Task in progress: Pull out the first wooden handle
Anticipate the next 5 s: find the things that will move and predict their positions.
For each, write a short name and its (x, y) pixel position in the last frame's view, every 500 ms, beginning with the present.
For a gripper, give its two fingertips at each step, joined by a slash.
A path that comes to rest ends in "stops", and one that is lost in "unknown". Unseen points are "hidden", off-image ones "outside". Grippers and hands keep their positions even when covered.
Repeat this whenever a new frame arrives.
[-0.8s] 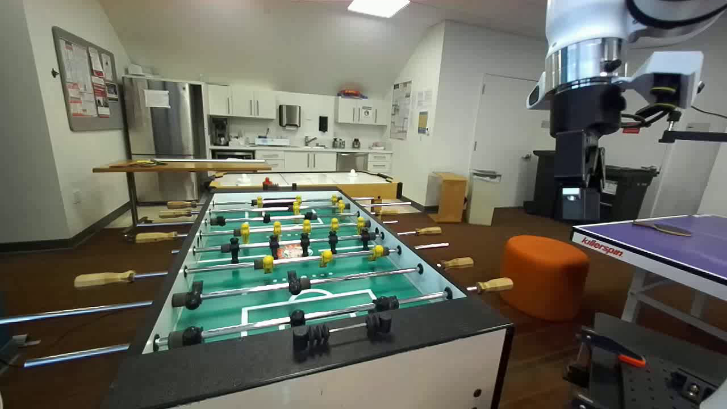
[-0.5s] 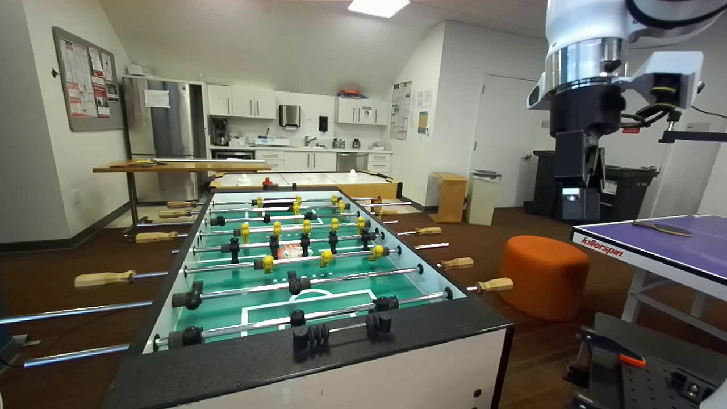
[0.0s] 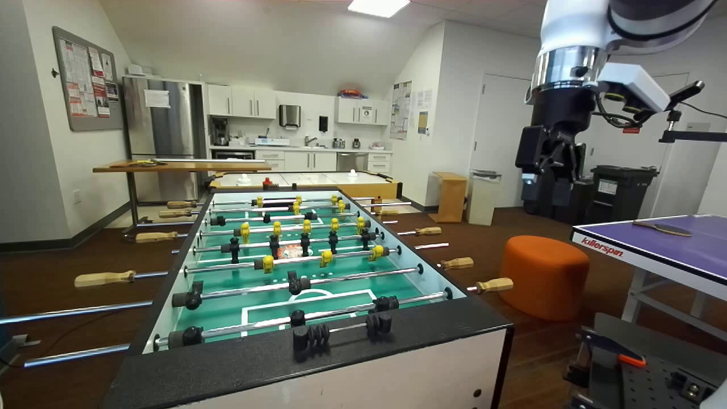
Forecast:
foosball rod with wooden handle: (302, 318) (302, 318) (302, 318) (302, 318) (302, 318) (302, 318) (302, 318) (302, 318) (302, 318) (308, 317) (320, 315)
gripper: (557, 206)/(531, 202) (527, 196)/(493, 189) (529, 213)/(493, 207) (526, 213)/(489, 204) (530, 231)/(498, 218) (543, 269)/(514, 255) (538, 278)/(511, 264) (532, 280)/(506, 266) (517, 286)/(494, 271) (505, 291)/(491, 280) (504, 292)/(494, 286)

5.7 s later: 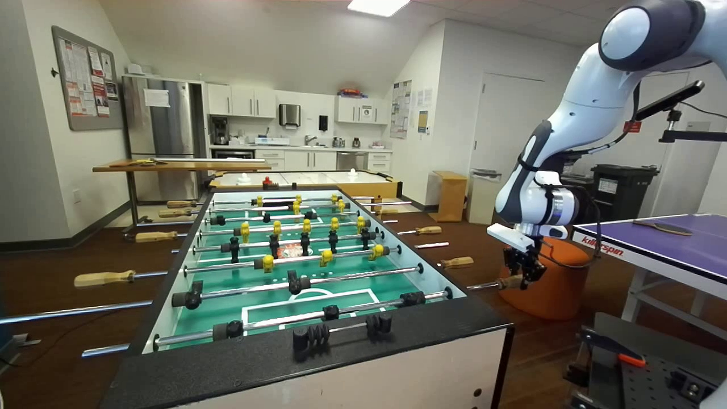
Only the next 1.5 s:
foosball rod with wooden handle: (336, 311) (360, 308) (366, 307) (367, 307)
gripper: (524, 288)/(515, 282) (542, 285)/(533, 279) (545, 285)/(535, 279) (597, 255)/(577, 243)

